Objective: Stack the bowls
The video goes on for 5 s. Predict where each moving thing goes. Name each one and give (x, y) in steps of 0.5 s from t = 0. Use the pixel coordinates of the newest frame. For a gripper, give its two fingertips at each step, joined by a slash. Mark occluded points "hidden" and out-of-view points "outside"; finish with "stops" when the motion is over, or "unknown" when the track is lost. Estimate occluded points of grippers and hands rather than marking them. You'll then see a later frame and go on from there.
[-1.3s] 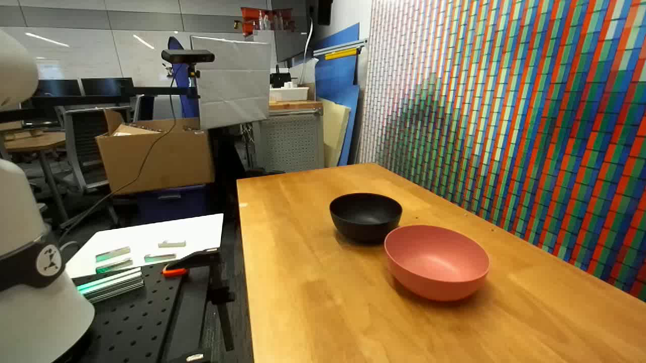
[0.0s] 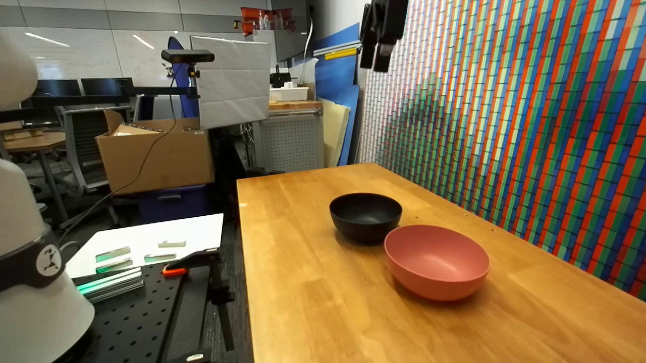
black bowl: (365, 218) (365, 218) (365, 218) (365, 218) (365, 218) (373, 216) (382, 215) (390, 210) (400, 202) (410, 199) (414, 216)
pink bowl: (437, 262) (437, 262) (437, 262) (435, 261) (424, 255) (410, 251) (407, 255) (406, 259) stops
gripper: (381, 73)/(367, 70) (370, 149)/(356, 134) (376, 188)/(363, 172) (390, 220)/(376, 202) (387, 236)/(379, 223) (384, 233)/(382, 230) (390, 223)/(390, 222) (403, 218)/(402, 217) (415, 203)/(414, 202) (414, 212)/(414, 210) (414, 229)/(414, 228)

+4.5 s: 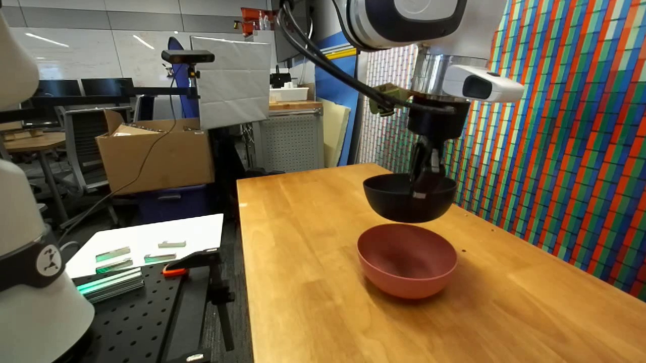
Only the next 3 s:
black bowl: (410, 198) (414, 214) (408, 257) stops
gripper: (414, 210)/(414, 209) (415, 229)/(415, 227) (407, 235)/(406, 222) (406, 221)/(402, 192) (398, 155)/(387, 135) (405, 120)/(383, 111) (407, 107)/(383, 102)

